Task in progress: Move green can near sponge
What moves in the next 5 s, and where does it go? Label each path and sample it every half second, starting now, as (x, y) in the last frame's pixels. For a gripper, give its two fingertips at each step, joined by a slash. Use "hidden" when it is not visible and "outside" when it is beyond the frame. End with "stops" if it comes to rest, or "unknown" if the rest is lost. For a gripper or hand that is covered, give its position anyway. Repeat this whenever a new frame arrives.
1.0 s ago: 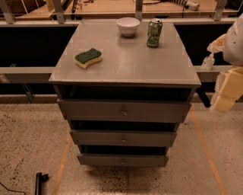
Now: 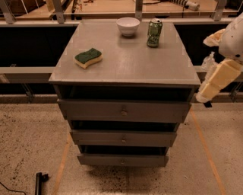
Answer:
robot gripper: (200, 99)/(204, 42) (184, 80)/(195, 36) (174, 72)/(189, 36) (166, 67)/(186, 37) (157, 58)/(183, 35) (151, 51)/(180, 33) (148, 51)/(177, 33) (140, 48)/(168, 32) (137, 45)/(162, 30) (139, 39)/(158, 28) (144, 35)/(150, 29)

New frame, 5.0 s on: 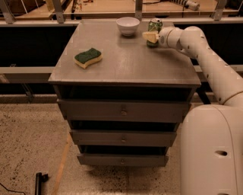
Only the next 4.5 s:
green can: (154, 33) (151, 32) (145, 33) (138, 35) (131, 37) (124, 41) (116, 46) (110, 47) (107, 48) (107, 48)
robot gripper: (144, 35)/(150, 29) (142, 35)/(147, 30) (135, 37)/(140, 30) (128, 39)/(133, 32) (121, 41)/(125, 34) (114, 45)/(118, 38) (107, 50)/(110, 43) (99, 54)/(107, 41) (94, 60)/(111, 38) (103, 56)/(126, 33)

